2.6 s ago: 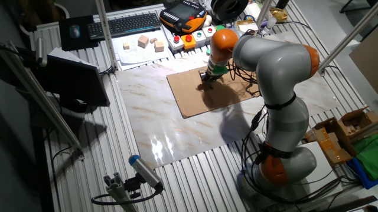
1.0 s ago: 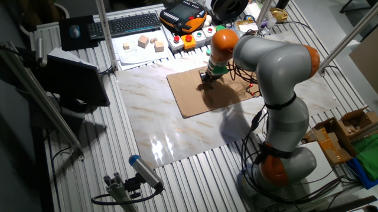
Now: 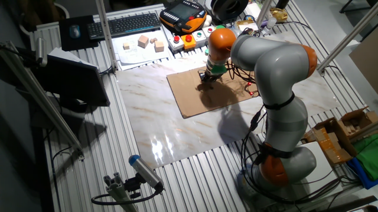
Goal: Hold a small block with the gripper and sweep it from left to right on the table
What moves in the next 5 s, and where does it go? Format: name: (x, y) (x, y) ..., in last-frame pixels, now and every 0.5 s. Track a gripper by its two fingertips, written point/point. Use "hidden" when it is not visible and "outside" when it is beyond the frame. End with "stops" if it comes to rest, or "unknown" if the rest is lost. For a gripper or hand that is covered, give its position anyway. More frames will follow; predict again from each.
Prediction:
small wooden block: (208, 81) (208, 81) (208, 81) (207, 81) (205, 81) (203, 81) (202, 82) (200, 82) (199, 83) stops
gripper: (205, 82)/(210, 81) (205, 82)/(210, 81) (204, 82)/(209, 81) (202, 82)/(207, 81) (201, 82)/(206, 82) (199, 83)/(204, 82) (197, 83)/(202, 82) (196, 84)/(201, 83) (194, 84)/(199, 84) stops

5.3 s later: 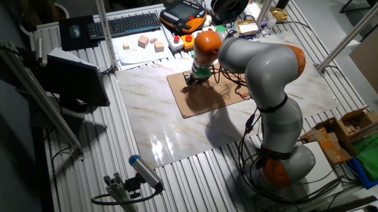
small wooden block: (196, 84) (194, 84) (192, 85) (190, 86) (188, 87) (187, 88) (186, 88) (185, 89) stops
gripper: (191, 85)/(196, 85) (189, 86)/(194, 86) (188, 87)/(193, 87) (186, 87)/(191, 87) (184, 88)/(189, 88) (183, 89)/(188, 89) (182, 89)/(187, 89) (181, 90)/(186, 90) (181, 91)/(186, 91) stops

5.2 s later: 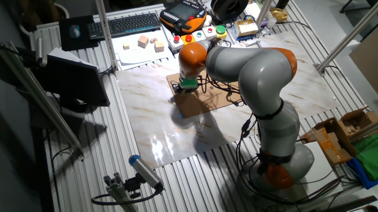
gripper: (180, 93)/(185, 93) (180, 93)/(185, 93) (180, 93)/(185, 93) (180, 93)/(185, 93) (179, 93)/(186, 93) (180, 92)/(187, 92) (180, 91)/(187, 92) (180, 91)/(187, 91) (181, 90)/(188, 91) (183, 88)/(190, 89) (191, 83)/(197, 83)

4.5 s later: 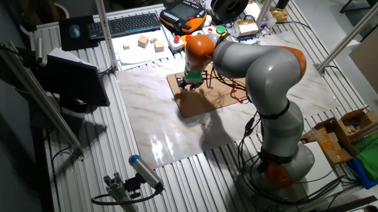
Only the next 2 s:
gripper: (183, 89)/(189, 89) (190, 84)/(196, 84) (199, 79)/(204, 78) (206, 78)/(208, 78) (209, 79)/(209, 79)

